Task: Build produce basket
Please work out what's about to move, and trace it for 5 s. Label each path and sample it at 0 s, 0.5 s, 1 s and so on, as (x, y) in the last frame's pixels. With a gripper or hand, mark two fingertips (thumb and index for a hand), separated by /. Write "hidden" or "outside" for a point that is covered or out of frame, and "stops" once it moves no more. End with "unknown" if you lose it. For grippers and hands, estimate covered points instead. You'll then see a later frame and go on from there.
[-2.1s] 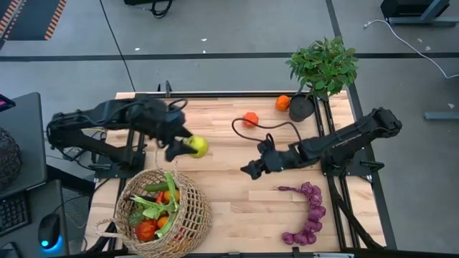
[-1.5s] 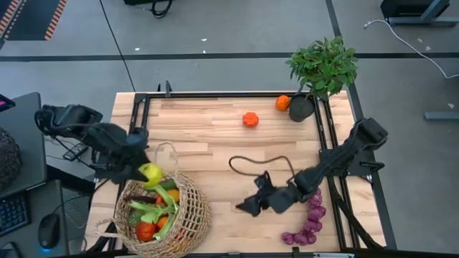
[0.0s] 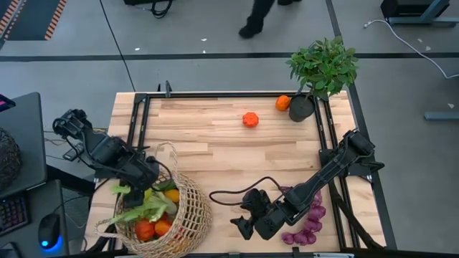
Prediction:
green apple: (146, 196) (151, 213) (164, 221) (167, 223) stops
celery bunch: (146, 208) (149, 206) (152, 199) (156, 188) stops
robot's left gripper: (141, 182)/(142, 199) (141, 186)/(136, 208) (155, 169)/(157, 190) (172, 119)/(173, 144) (203, 111)/(209, 131) (231, 112)/(237, 128) (246, 108)/(255, 121) (243, 110)/(254, 121) (251, 105)/(263, 115) (254, 107)/(266, 117) (245, 110)/(256, 121)
robot's right gripper: (232, 221)/(241, 207) (231, 218)/(241, 205) (222, 194)/(233, 182) (226, 142)/(238, 133) (241, 119)/(255, 112) (262, 125)/(275, 116) (267, 124)/(280, 113) (274, 117)/(287, 108) (275, 118)/(288, 109) (276, 121)/(289, 112) (279, 122)/(291, 112)

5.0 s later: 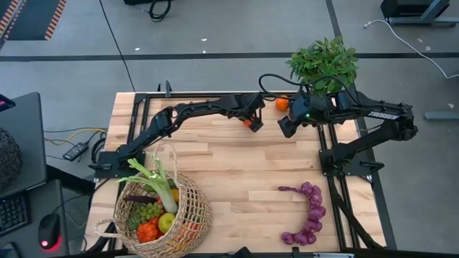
small orange pumpkin: (250, 120) (256, 123) (261, 123) (265, 124) (268, 125) (266, 125) (257, 125) (233, 128) (205, 145) (183, 178) (162, 206)
robot's left gripper: (245, 110)/(256, 121) (244, 121)/(254, 133) (253, 117)/(263, 129) (256, 118)/(265, 132) (261, 122)/(267, 131) (261, 123)/(266, 130) (250, 122)/(255, 131) (228, 121)/(233, 131) (195, 135)/(199, 146) (173, 179)/(174, 192) (158, 199)/(160, 211)
robot's right gripper: (279, 122)/(291, 112) (278, 122)/(291, 113) (278, 125)/(291, 116) (280, 126)/(292, 116) (282, 126)/(294, 116) (284, 122)/(297, 112) (283, 115)/(296, 106) (270, 115)/(284, 108) (255, 134)/(267, 125) (259, 166)/(267, 152) (266, 179)/(272, 162)

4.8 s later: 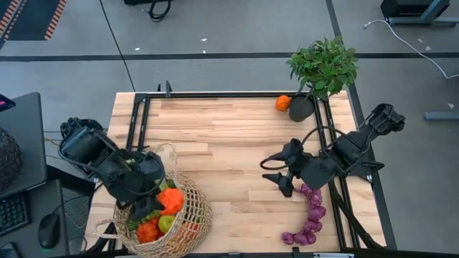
small orange pumpkin: (170, 201) (151, 208) (142, 196) (150, 204) (149, 199) stops
robot's left gripper: (163, 193)/(165, 206) (141, 203)/(143, 215) (130, 190)/(137, 200) (132, 191)/(138, 209) (146, 189)/(151, 207) (171, 112)/(175, 135) (208, 90)/(210, 110) (233, 75)/(235, 92) (234, 64)/(239, 79) (234, 69)/(240, 84) (232, 80)/(241, 94)
robot's right gripper: (263, 175)/(270, 158) (267, 182)/(274, 165) (263, 172)/(271, 156) (261, 170)/(269, 153) (265, 164)/(274, 149) (260, 135)/(272, 122) (268, 122)/(277, 109) (277, 108)/(285, 95) (275, 104)/(285, 91) (280, 109)/(290, 97) (279, 109)/(289, 97)

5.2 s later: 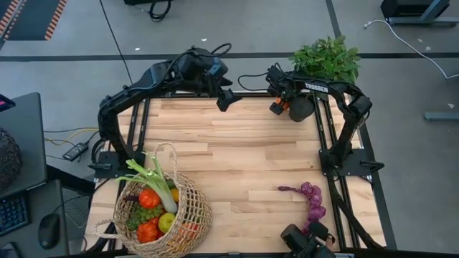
orange fruit: (283, 103) (283, 103) (283, 103) (281, 103) (278, 102) (274, 100) (272, 100) (271, 100) (270, 100) (267, 100) (263, 102)
human hand: (314, 249)/(330, 238) (313, 247)/(328, 234) (312, 247)/(327, 235) (311, 248)/(326, 238) (308, 247)/(323, 237) (306, 246)/(320, 237) (304, 244)/(318, 236) (304, 243)/(317, 235) (302, 244)/(316, 235) (301, 244)/(314, 236) outside
robot's left gripper: (232, 84)/(242, 97) (232, 84)/(242, 96) (230, 89)/(241, 102) (230, 90)/(240, 102) (223, 82)/(233, 96) (214, 79)/(224, 92) (211, 83)/(221, 96) (209, 80)/(221, 93) stops
robot's right gripper: (278, 108)/(288, 96) (281, 108)/(288, 95) (282, 111)/(287, 98) (282, 113)/(287, 101) (264, 110)/(270, 96) (271, 104)/(278, 91) (270, 109)/(279, 96) (267, 105)/(276, 93) (270, 111)/(279, 99) (267, 107)/(275, 97) (264, 110)/(273, 102)

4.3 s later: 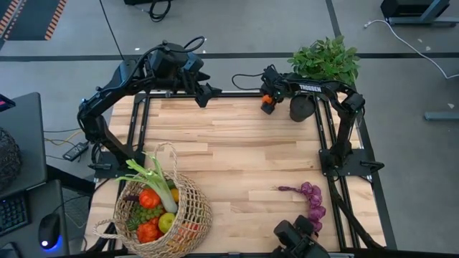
orange fruit: (269, 100) (265, 102) (260, 103) (249, 111) (226, 126) (205, 147) (185, 177) (176, 179) (174, 172) (173, 180) (173, 178)
robot's left gripper: (210, 78)/(221, 91) (210, 78)/(221, 91) (210, 78)/(222, 89) (204, 75)/(215, 88) (185, 75)/(190, 91) (183, 84)/(186, 97) (174, 129)/(171, 140) (171, 155)/(175, 165) (171, 170)/(179, 186) (168, 174)/(175, 189) (184, 164)/(191, 180)
robot's right gripper: (267, 108)/(276, 98) (267, 108)/(275, 99) (260, 110)/(268, 102) (249, 113)/(256, 106) (224, 134)/(230, 124) (200, 152)/(206, 138) (181, 186)/(182, 170) (176, 191)/(177, 174) (175, 182)/(177, 167) (176, 192)/(175, 176) (174, 190)/(174, 174)

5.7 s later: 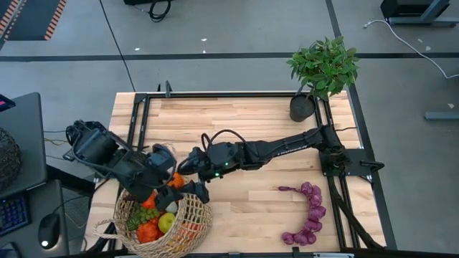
orange fruit: (174, 181) (234, 199) (266, 219) (282, 230) (282, 230) (282, 230) (282, 230) (282, 230) (273, 225) (257, 219) (242, 211)
robot's left gripper: (173, 183)/(182, 201) (161, 199)/(171, 217) (171, 186)/(181, 205) (186, 162)/(192, 182) (202, 153)/(202, 173) (225, 177)/(227, 197) (220, 195)/(229, 216) (226, 216)/(236, 236) (225, 214)/(237, 231) (194, 182)/(206, 198) (207, 183)/(214, 204)
robot's right gripper: (174, 185)/(175, 170) (177, 191)/(177, 176) (231, 182)/(232, 167) (264, 197)/(268, 178) (280, 222)/(291, 204) (288, 242)/(299, 224) (287, 241)/(298, 225) (278, 237)/(290, 224) (274, 232)/(285, 222) (248, 223)/(258, 212) (228, 218)/(237, 205)

